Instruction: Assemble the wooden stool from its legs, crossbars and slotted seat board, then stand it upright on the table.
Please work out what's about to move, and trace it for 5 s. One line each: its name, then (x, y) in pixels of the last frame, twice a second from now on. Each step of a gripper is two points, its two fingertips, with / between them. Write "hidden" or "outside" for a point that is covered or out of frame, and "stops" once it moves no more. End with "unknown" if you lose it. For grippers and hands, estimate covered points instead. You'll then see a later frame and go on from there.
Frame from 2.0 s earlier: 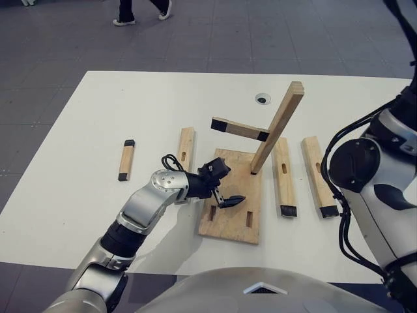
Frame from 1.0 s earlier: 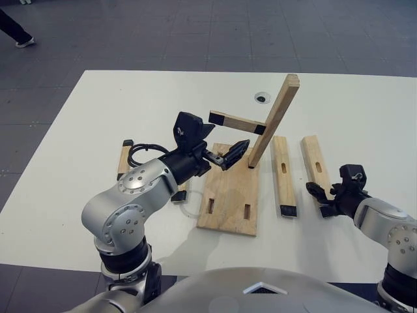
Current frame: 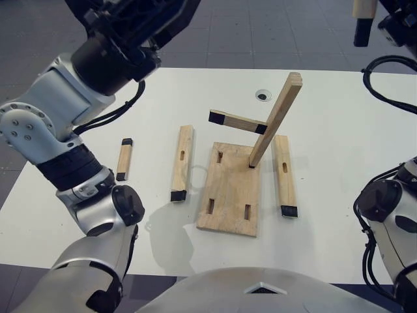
long wooden leg: (276, 119) (276, 119) (276, 119) (276, 119) (276, 119) (276, 119) (259, 117) (243, 114) (237, 113) stops
short wooden crossbar with black ends: (237, 123) (237, 123) (237, 123) (237, 123) (237, 123) (237, 123) (224, 127) (212, 131) (207, 133) stops
long wooden leg: (364, 17) (285, 44) (244, 56) (239, 63) (229, 69) (193, 65) (190, 62) (186, 59) (151, 77) (142, 117) (156, 137)
left gripper: (212, 0)/(176, 0) (251, 0)/(232, 23) (267, 31)/(249, 47) (272, 52)/(259, 54) (259, 44)/(249, 43) (216, 39)/(208, 38) (218, 46)/(210, 41) (219, 53)/(212, 44) (204, 99)/(197, 85) (190, 144)/(182, 129) (192, 156)/(182, 142)
right gripper: (355, 0)/(371, 0) (270, 37)/(290, 24) (239, 68)/(259, 48) (240, 85)/(259, 63) (251, 115)/(255, 83) (289, 105)/(274, 71) (280, 151)/(273, 116) (271, 198)/(272, 160) (267, 202)/(274, 164) (266, 186)/(276, 150) (265, 181)/(275, 145)

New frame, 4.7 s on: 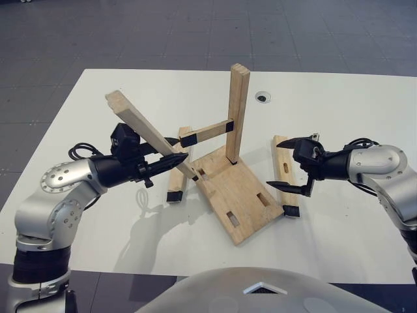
slotted wooden seat board: (233, 193) (235, 195) (237, 198) (239, 202) (239, 214) (240, 218) (242, 220) (243, 220) (245, 220) (247, 220) (248, 216)
long wooden leg: (237, 113) (240, 115) (243, 117) (247, 122) (259, 136) (264, 141) (266, 143) (267, 145) (273, 146) (277, 146) (281, 141)
short wooden crossbar with black ends: (207, 133) (209, 135) (211, 137) (215, 141) (223, 151) (225, 155) (226, 158) (229, 160) (232, 162) (237, 162) (241, 157)
long wooden leg: (151, 135) (159, 139) (167, 142) (175, 146) (181, 151) (184, 155) (186, 159) (189, 160) (194, 159) (198, 157) (202, 151)
left gripper: (188, 155)/(180, 140) (194, 157)/(184, 143) (199, 159)/(189, 145) (204, 163)/(193, 149) (208, 172)/(197, 156) (211, 177)/(199, 160) (213, 181)/(201, 163) (216, 181)/(203, 164) (220, 181)/(207, 163) (223, 180)/(211, 161) (226, 174)/(214, 156)
right gripper: (266, 183)/(276, 146) (265, 181)/(274, 144) (264, 179)/(273, 141) (262, 178)/(272, 140) (258, 182)/(267, 144) (265, 117)/(280, 92) (276, 33)/(296, 26) (233, 81)/(252, 76) (220, 155)/(232, 137) (223, 98)/(235, 87) outside

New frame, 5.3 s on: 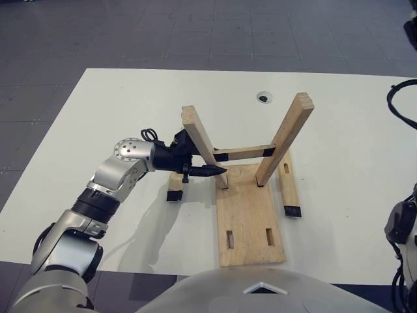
slotted wooden seat board: (248, 213) (244, 198) (237, 190) (237, 190) (237, 190) (237, 192) (238, 194) stops
long wooden leg: (283, 138) (281, 125) (278, 120) (278, 120) (278, 120) (280, 121) (283, 124) (282, 125) stops
short wooden crossbar with black ends: (243, 153) (242, 138) (240, 130) (240, 130) (240, 130) (241, 132) (244, 134) stops
long wooden leg: (204, 146) (204, 130) (203, 119) (203, 119) (203, 119) (204, 120) (206, 122) (207, 124) stops
left gripper: (227, 170)/(216, 152) (222, 161)/(214, 143) (199, 146)/(189, 125) (199, 74)/(170, 58) (231, 0)/(186, 0) outside outside (155, 103)/(97, 101) (147, 177)/(104, 176) (138, 176)/(99, 176) (138, 168)/(107, 167)
right gripper: outside (364, 4)/(376, 4) (347, 13)/(359, 15) (342, 24)/(354, 26) (331, 32)/(342, 35) (331, 31)/(342, 34) (333, 47)/(346, 50) (309, 131)/(325, 131) (299, 154)/(317, 154) (311, 114)/(330, 117) (315, 97)/(334, 102)

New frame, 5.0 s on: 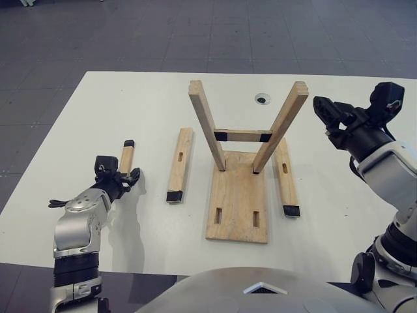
short wooden crossbar with black ends: (126, 160) (135, 158) hidden hidden hidden hidden hidden (344, 87) (306, 153) (302, 145) (301, 149)
left gripper: (138, 168)/(107, 167) (137, 168)/(124, 167) (193, 75)/(180, 74) (242, 0)/(228, 0) (257, 0)/(242, 0) (254, 0)/(240, 0) outside outside outside outside (205, 0)/(189, 0)
right gripper: (315, 97)/(334, 102) (338, 63)/(357, 70) outside outside outside outside outside (344, 67)/(357, 59) (304, 138)/(313, 133) (300, 130)/(309, 125) (300, 134)/(309, 129)

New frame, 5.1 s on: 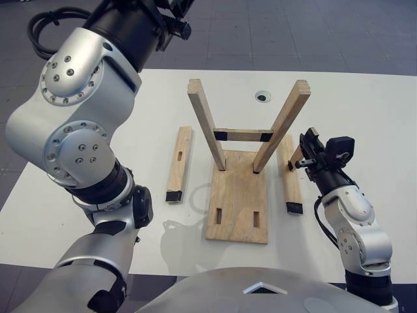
long wooden leg: (290, 174) (311, 165) (311, 165) (312, 165) (317, 164) (317, 163) (306, 161) (307, 161) (311, 159) (314, 158) (315, 158)
short wooden crossbar with black ends: (302, 149) (327, 142) (332, 139) (333, 140) (334, 141) (334, 140) (318, 139) (318, 141) (324, 138) (327, 136) (328, 136)
left gripper: (205, 0)/(189, 0) (210, 0)/(194, 0) (211, 0)/(195, 0) (212, 0)/(196, 0) (214, 0)/(197, 0) (220, 0)/(204, 0) (224, 0)/(208, 0) (227, 0)/(211, 0) stops
right gripper: (301, 134)/(310, 129) (328, 126)/(337, 122) (334, 123)/(344, 118) (337, 123)/(346, 118) (337, 125)/(346, 122) (337, 124)/(345, 122) (318, 125)/(326, 121) (318, 126)/(328, 124) (324, 122)/(333, 119) (327, 112)/(341, 111) (333, 88)/(354, 89)

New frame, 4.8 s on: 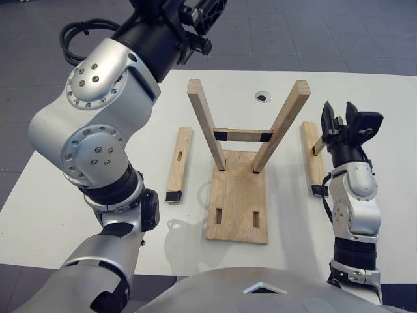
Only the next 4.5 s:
short wooden crossbar with black ends: (328, 136) (328, 136) (328, 136) (326, 140) (327, 141) (328, 142) (327, 142) (329, 142) (338, 139) hidden
left gripper: (228, 0)/(212, 0) (229, 0)/(212, 0) (229, 0)/(212, 0) (231, 0)/(214, 0) (218, 0)/(189, 0) (207, 0)/(168, 0) (207, 0)/(168, 0) (212, 0)/(174, 0) (213, 0)/(174, 0) outside
right gripper: (327, 101)/(349, 102) (341, 67)/(362, 70) (383, 0)/(414, 0) (334, 91)/(352, 96) (323, 85)/(353, 84) (314, 93)/(356, 87) (306, 153)/(351, 150) (305, 180)/(334, 181) (317, 172)/(337, 171) outside

